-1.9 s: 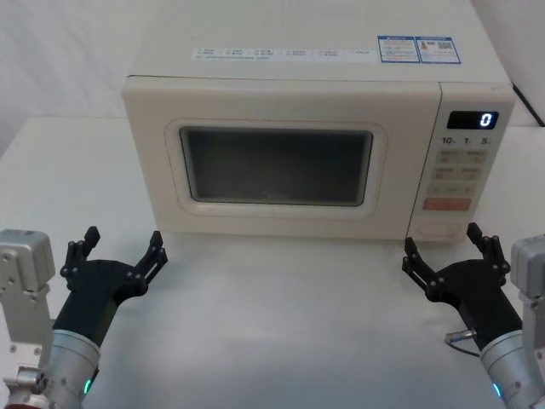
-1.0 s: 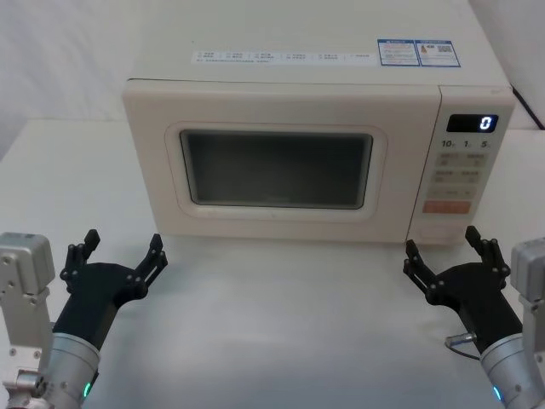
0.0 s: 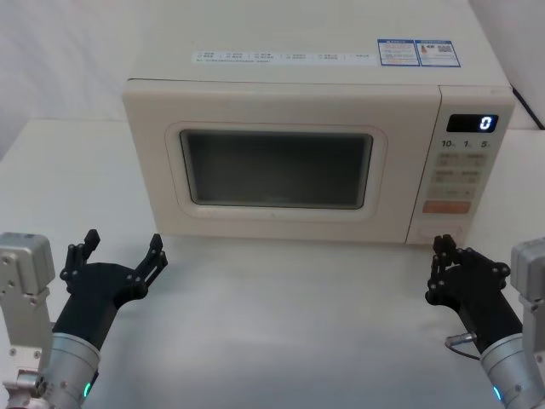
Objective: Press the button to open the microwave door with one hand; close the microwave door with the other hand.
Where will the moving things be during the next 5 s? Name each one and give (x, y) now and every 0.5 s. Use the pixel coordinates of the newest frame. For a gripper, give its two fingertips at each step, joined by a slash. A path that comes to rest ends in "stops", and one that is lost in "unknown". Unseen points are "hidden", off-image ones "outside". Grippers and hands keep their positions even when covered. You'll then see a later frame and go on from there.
right gripper: (438, 238)/(447, 236) (442, 239)/(449, 238) (456, 248)/(462, 246) (455, 241)/(462, 240) (454, 234)/(461, 233) (450, 229)/(457, 229) (444, 227)/(450, 226) (442, 224)/(448, 223) (444, 222)/(451, 221) (449, 221)/(456, 220) (449, 221)/(456, 220)

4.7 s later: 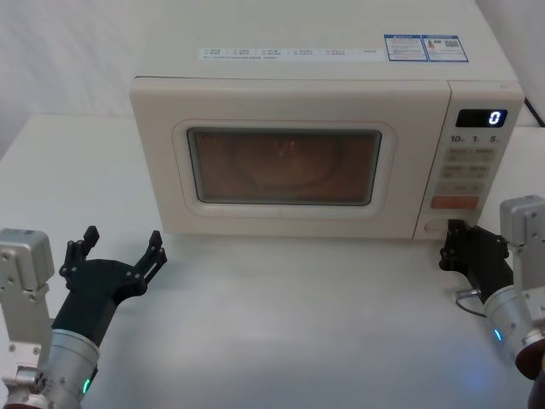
white microwave door with window: (290, 158) (285, 160) (281, 161) (280, 161) (279, 160) (278, 160) (236, 204) (195, 249) (168, 256) stops
right gripper: (450, 221)/(457, 220) (448, 221)/(455, 220) (445, 221)/(452, 220) (442, 220)/(449, 219) (440, 219)/(447, 218) (439, 218)/(445, 217) (434, 221)/(441, 220) (430, 224)/(437, 223) (434, 237)/(441, 236) (458, 227)/(464, 225) (486, 222)/(493, 220)

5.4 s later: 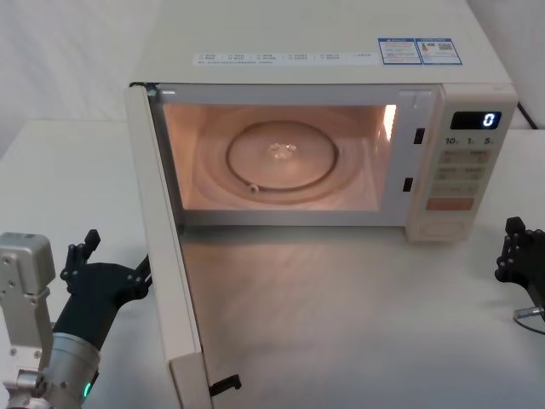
left gripper: (95, 232)/(158, 236) (95, 231)/(158, 236) (95, 231)/(158, 235) (95, 231)/(158, 235) (95, 231)/(158, 235) (97, 231)/(155, 235) (103, 231)/(149, 234) (109, 231)/(143, 233) (114, 231)/(136, 233) (118, 233)/(130, 234) (111, 230)/(119, 232)
right gripper: (509, 219)/(517, 217) (498, 219)/(525, 213) (486, 220)/(532, 210) (479, 222)/(539, 208) stops

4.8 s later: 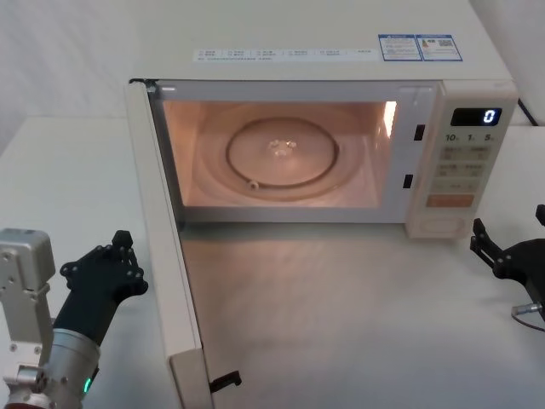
white microwave door with window: (169, 257) (169, 257) (169, 257) (169, 257) (176, 256) (210, 250) (244, 243) (261, 230) (274, 215) (284, 201) (288, 189)
left gripper: (120, 232)/(128, 233) (98, 228)/(106, 230) (64, 218)/(72, 222) (98, 227)/(106, 234) (134, 230)/(141, 239) (172, 212)/(179, 220) (211, 194)/(218, 201) (240, 181)/(247, 188) (266, 171)/(273, 177) (290, 159)/(296, 165) (299, 146)/(305, 151)

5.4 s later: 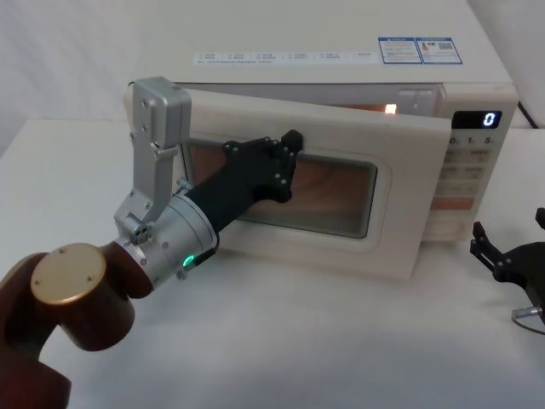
white microwave door with window: (289, 180) (288, 176) (288, 171) (288, 166) (289, 162) stops
left gripper: (293, 131)/(300, 136) (298, 124)/(305, 129) (303, 116)/(310, 122) (309, 110)/(316, 115) (313, 106)/(320, 111) (313, 103)/(320, 108) (313, 101)/(320, 105) (290, 102)/(296, 107) (198, 119)/(205, 122) (125, 153)/(133, 156) (95, 182)/(107, 183)

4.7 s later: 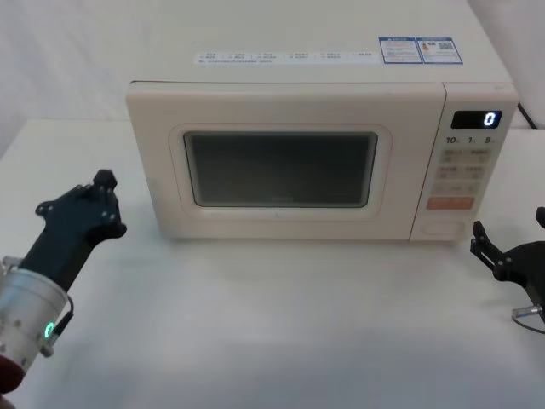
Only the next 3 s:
left gripper: (102, 171)/(111, 173) (90, 189)/(104, 190) (77, 207)/(97, 208) (63, 216)/(106, 218) (53, 222)/(115, 224) stops

